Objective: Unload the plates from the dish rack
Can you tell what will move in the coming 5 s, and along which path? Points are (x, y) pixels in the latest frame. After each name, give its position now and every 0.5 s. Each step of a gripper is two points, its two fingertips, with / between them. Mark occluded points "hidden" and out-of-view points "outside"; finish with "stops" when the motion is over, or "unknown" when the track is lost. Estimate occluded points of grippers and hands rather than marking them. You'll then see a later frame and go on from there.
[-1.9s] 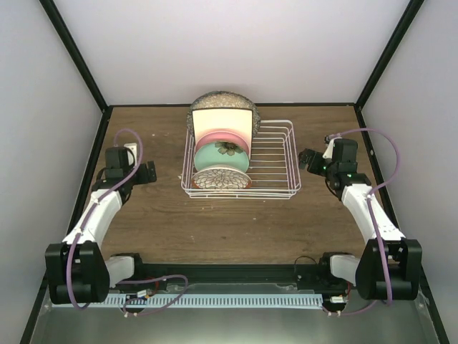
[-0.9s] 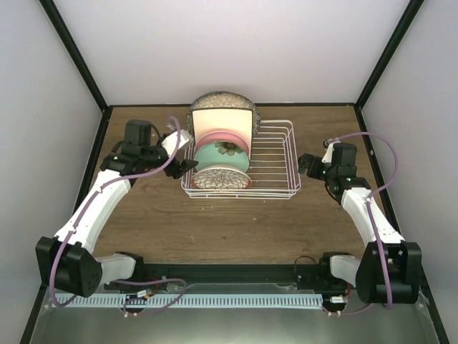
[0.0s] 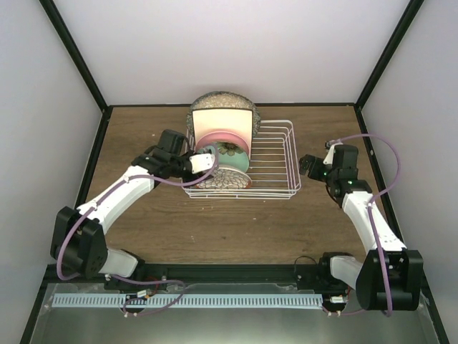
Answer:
petal-patterned plate with orange rim: (222, 178) (220, 174) (223, 180) (223, 175) (236, 157) (261, 149) (271, 127) (279, 125) (286, 122) (304, 102) (317, 118)
robot's left gripper: (210, 167)/(212, 177) (209, 162)/(210, 163) (210, 165)/(211, 167) (207, 164)/(208, 166) (214, 142)/(214, 143) (241, 135)/(242, 136) (248, 117)/(249, 117) (256, 116)/(256, 116) (253, 99)/(266, 106) (216, 76)/(237, 81) (186, 74)/(209, 78)
robot's right gripper: (300, 160)/(324, 167) (301, 162)/(324, 170) (301, 162)/(324, 170) (301, 165)/(324, 173) (297, 155)/(318, 161) (296, 124)/(310, 123) (299, 120)/(311, 118) (300, 116)/(301, 116) (302, 120)/(303, 120) (325, 102)/(325, 103) (341, 124)/(341, 126)

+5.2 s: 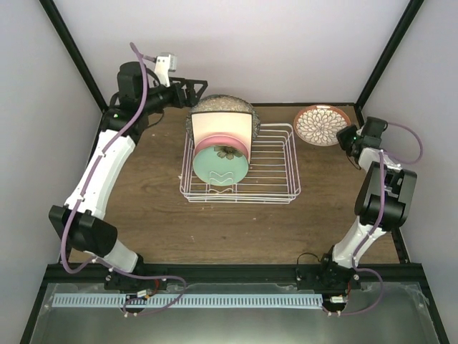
petal-patterned plate with orange rim: (322, 125) (323, 133) (323, 136) stops
green plate with flower: (220, 166) (220, 166) (220, 166) (220, 166) (220, 166) (220, 166) (220, 166) (221, 164) (231, 147) (266, 120) (283, 118)
robot's left gripper: (184, 80)/(206, 84) (176, 81)/(198, 84) (174, 86)/(196, 88) (178, 107)/(197, 121) (202, 133)/(207, 146) (211, 143)/(212, 154) (213, 149)/(213, 150) (213, 150)/(213, 151) (213, 126)/(214, 127) (242, 101)/(243, 102) (255, 98)/(256, 99)
robot's right gripper: (339, 133)/(340, 134) (339, 146)/(339, 147) (339, 138)/(344, 152) (343, 131)/(355, 152) (343, 128)/(359, 146) (339, 135)/(355, 153) (338, 136)/(355, 154) (338, 138)/(353, 157) (336, 136)/(352, 154) (330, 116)/(344, 124) (325, 114)/(336, 115)

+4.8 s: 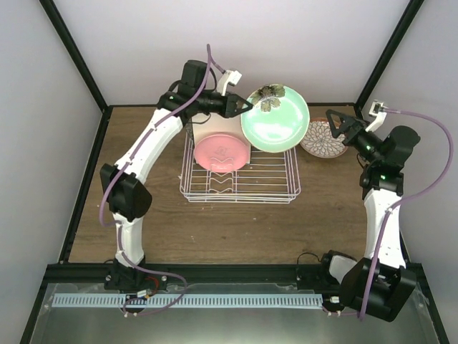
green plate with flower: (275, 118) (292, 117) (301, 117) (326, 126) (338, 156) (331, 184) (328, 188) (325, 194) stops
robot's left gripper: (250, 105)/(250, 105) (267, 99)/(267, 99) (268, 100)/(274, 104) (243, 81)/(259, 87) (239, 75)/(254, 83) (239, 75)/(253, 84) (237, 75)/(251, 83) (236, 86)/(250, 93) (233, 91)/(247, 99) (203, 120)/(211, 143) (201, 123)/(204, 143)
robot's right gripper: (328, 112)/(341, 115) (320, 115)/(330, 117) (318, 116)/(319, 117) (349, 121)/(350, 123) (349, 173)/(351, 175) (345, 192)/(346, 195) (342, 192)/(345, 198) (337, 200)/(341, 211) (333, 200)/(344, 224) (349, 174)/(364, 199) (348, 176)/(362, 201)

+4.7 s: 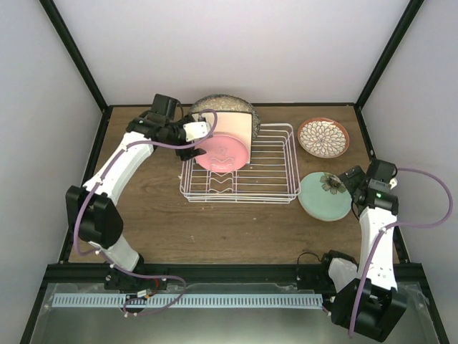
pink plate: (221, 153) (221, 151) (220, 148) (225, 135) (255, 111) (282, 122) (292, 125) (305, 127) (334, 152) (330, 177) (326, 192)
robot's left gripper: (199, 129)/(204, 153) (206, 129)/(207, 144) (209, 134)/(209, 136) (208, 121)/(209, 123) (232, 81)/(232, 81) (255, 106)/(256, 107) (263, 111)/(263, 111) (250, 100)/(268, 112) (225, 88)/(246, 98) stops
robot's right gripper: (348, 175)/(363, 200) (348, 176)/(363, 201) (347, 178)/(362, 202) (346, 177)/(361, 201) (333, 140)/(346, 156) (325, 128)/(334, 130) (309, 122)/(317, 123) (326, 123)/(328, 124) (354, 163)/(356, 165) (349, 193)/(350, 195) (343, 190)/(353, 206)

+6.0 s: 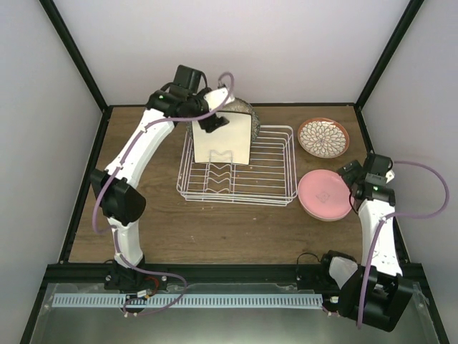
square cream plate: (222, 138) (222, 138) (222, 138) (222, 138) (222, 139) (222, 143) (223, 144) (219, 145) (221, 126) (193, 84) (148, 60)
robot's left gripper: (218, 103)/(226, 122) (218, 108)/(220, 124) (219, 104)/(221, 120) (221, 112)/(221, 126) (221, 117)/(221, 122) (220, 122)/(220, 127) (220, 131)/(220, 132) (217, 130)/(217, 132) (215, 116)/(215, 118) (182, 67)/(183, 68) (122, 69)/(124, 68)

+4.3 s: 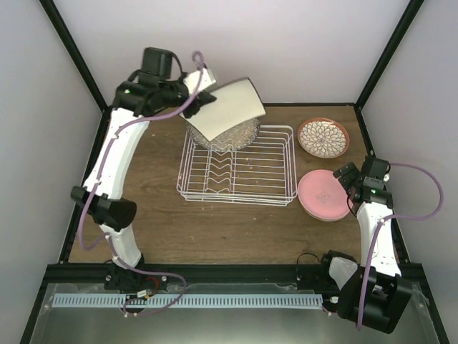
square cream plate: (224, 108) (149, 49) (147, 77) (147, 105) (147, 126) (153, 131) (159, 138) (162, 141) stops
robot's left gripper: (211, 94)/(212, 96) (124, 51)/(126, 52) (117, 87)/(119, 86) (126, 114)/(128, 113) (130, 122)/(132, 121) (132, 126)/(136, 124) (133, 135)/(138, 133) (132, 142)/(145, 138) (136, 154)/(151, 146) (155, 69)/(171, 76) (183, 85)/(191, 98)

